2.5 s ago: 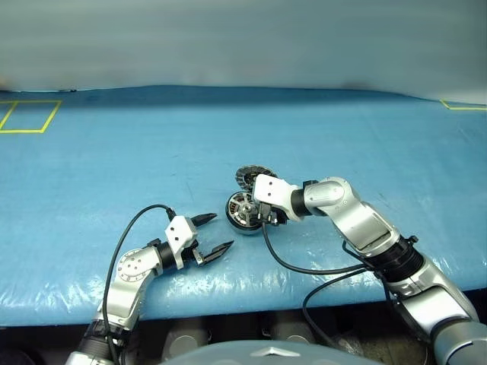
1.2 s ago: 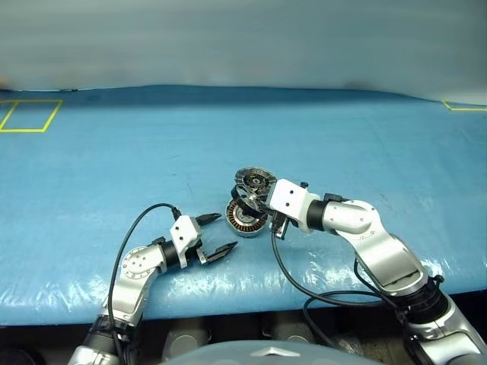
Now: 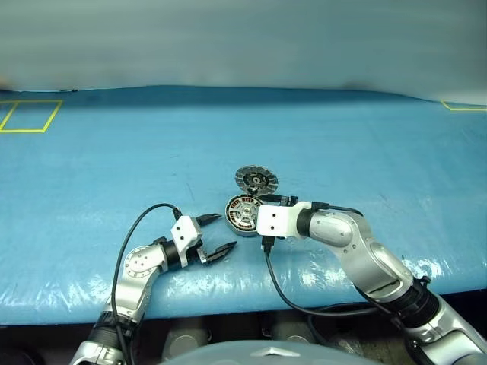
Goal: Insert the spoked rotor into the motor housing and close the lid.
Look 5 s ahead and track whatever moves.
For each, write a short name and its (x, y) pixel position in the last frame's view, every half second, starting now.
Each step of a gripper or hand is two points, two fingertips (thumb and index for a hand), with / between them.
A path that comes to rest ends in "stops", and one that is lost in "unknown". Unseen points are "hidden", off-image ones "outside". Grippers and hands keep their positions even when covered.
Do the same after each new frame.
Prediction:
round silver motor lid: (256, 180) (257, 182) (256, 181) (254, 183) (251, 194) (246, 210) (245, 213) (246, 213) (247, 212) (245, 208) (249, 184)
left gripper: (222, 214)/(237, 242) (218, 207)/(234, 234) (217, 198)/(234, 224) (221, 192)/(237, 219) (219, 197)/(235, 224) (217, 205)/(233, 233) (220, 206)/(235, 234) (221, 206)/(236, 234) stops
right gripper: (255, 213)/(257, 197) (248, 203)/(250, 195) (263, 195)/(266, 192) (276, 183)/(279, 180) (247, 179)/(250, 175) (237, 202)/(240, 198) (239, 206)/(242, 203) (256, 199)/(259, 196) (269, 195)/(272, 192) (275, 197)/(278, 194) (282, 199)/(285, 196)
human hand: outside outside outside outside outside outside outside outside (252, 217)/(224, 195) (257, 222)/(221, 200) (263, 187)/(226, 182)

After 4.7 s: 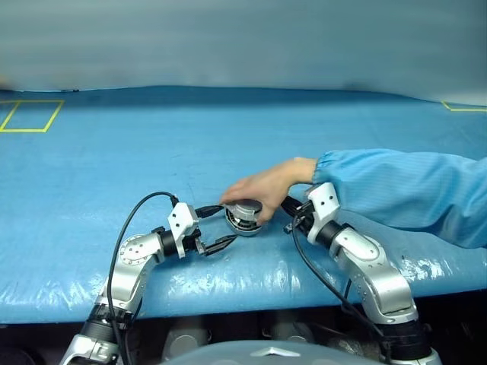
round silver motor lid: (244, 206) (250, 181) (251, 176) (251, 178) (251, 179) (247, 195) (244, 211) stops
right gripper: (278, 198)/(280, 195) (281, 199)/(284, 196) (276, 192)/(279, 189) (264, 175)/(267, 172) (252, 158)/(255, 155) (244, 187)/(247, 183) (236, 221)/(239, 217) (235, 207)/(249, 192) (233, 211)/(256, 187) (234, 217)/(245, 199) (240, 214)/(246, 206)
human hand: (259, 224)/(220, 202) (263, 178)/(231, 172) (262, 164)/(237, 157) outside outside outside outside outside outside outside outside

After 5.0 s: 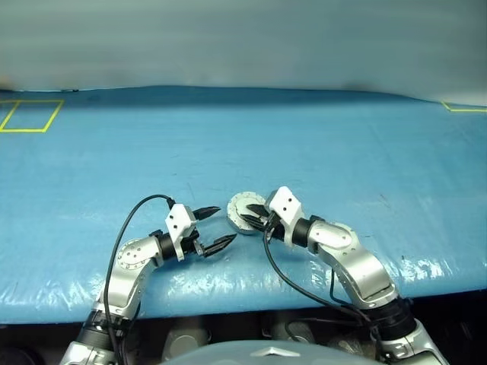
round silver motor lid: (247, 211) (246, 211) (246, 211) (246, 211) (248, 212) (248, 213) (251, 213) (254, 214) (257, 215) (261, 215) (266, 216)
round motor housing: (248, 214) (247, 214) (246, 214) (246, 215) (248, 216) (248, 217) (251, 217) (254, 218) (257, 219) (261, 220) (266, 220)
left gripper: (221, 208)/(237, 234) (222, 208)/(238, 235) (221, 209)/(237, 235) (221, 211)/(237, 236) (223, 211)/(239, 236) (224, 209)/(240, 236) (226, 208)/(242, 235) (227, 209)/(243, 236) (229, 211)/(245, 238) (230, 212)/(246, 239) (232, 213)/(248, 241)
right gripper: (240, 214)/(246, 206) (236, 214)/(254, 193) (233, 218)/(250, 196) (233, 219)/(251, 195) (237, 217)/(253, 198) (237, 219)/(251, 200) (240, 218)/(255, 200) (243, 219)/(259, 201) (246, 220)/(261, 202) (251, 220)/(266, 202) (256, 219)/(271, 202)

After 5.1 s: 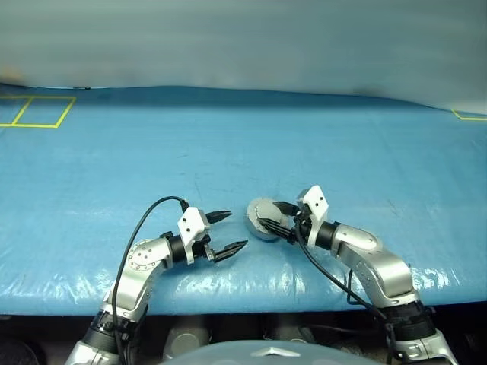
left gripper: (232, 213)/(248, 241) (234, 213)/(250, 242) (237, 214)/(253, 243) (237, 214)/(253, 243) (240, 196)/(253, 217) (246, 211)/(250, 216) (249, 214)/(250, 217) (250, 216)/(252, 218) (250, 216)/(252, 218) (247, 217)/(248, 219) (243, 217)/(245, 220)
right gripper: (257, 219)/(272, 202) (256, 218)/(271, 202) (255, 217)/(270, 201) (253, 219)/(268, 202) (253, 225)/(268, 206) (252, 225)/(268, 206) (251, 225)/(266, 206) (253, 224)/(270, 204) (285, 216)/(288, 218) (276, 220)/(280, 223) (270, 219)/(273, 223)

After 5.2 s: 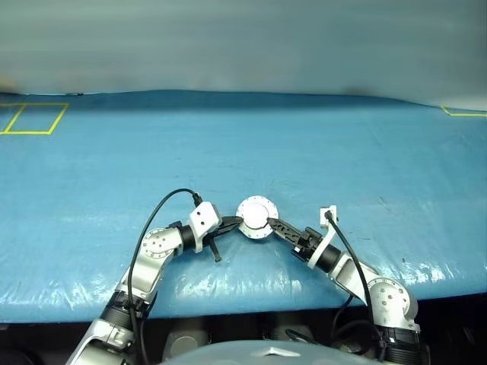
round silver motor lid: (257, 217) (252, 213) (237, 207) (220, 186) (208, 187) (209, 191) (212, 190) (202, 183) (176, 180) (150, 176) (154, 175)
round motor housing: (257, 219) (252, 216) (238, 210) (220, 190) (209, 189) (209, 193) (212, 191) (202, 185) (176, 183) (151, 180) (155, 179)
left gripper: (242, 217)/(243, 221) (242, 218)/(244, 221) (228, 209)/(230, 212) (193, 195)/(202, 202) (200, 198)/(207, 196) (212, 194)/(217, 186) (215, 190)/(219, 182) (201, 183)/(204, 174) (161, 184)/(172, 172) (122, 184)/(140, 169) (156, 181)/(183, 181)
right gripper: (267, 218)/(271, 224) (263, 215)/(267, 221) (251, 207)/(255, 213) (236, 186)/(241, 194) (226, 186)/(231, 194) (226, 189)/(231, 196) (228, 186)/(233, 193) (227, 184)/(234, 193) (229, 185)/(235, 194) (231, 187)/(236, 195) (238, 184)/(253, 183)

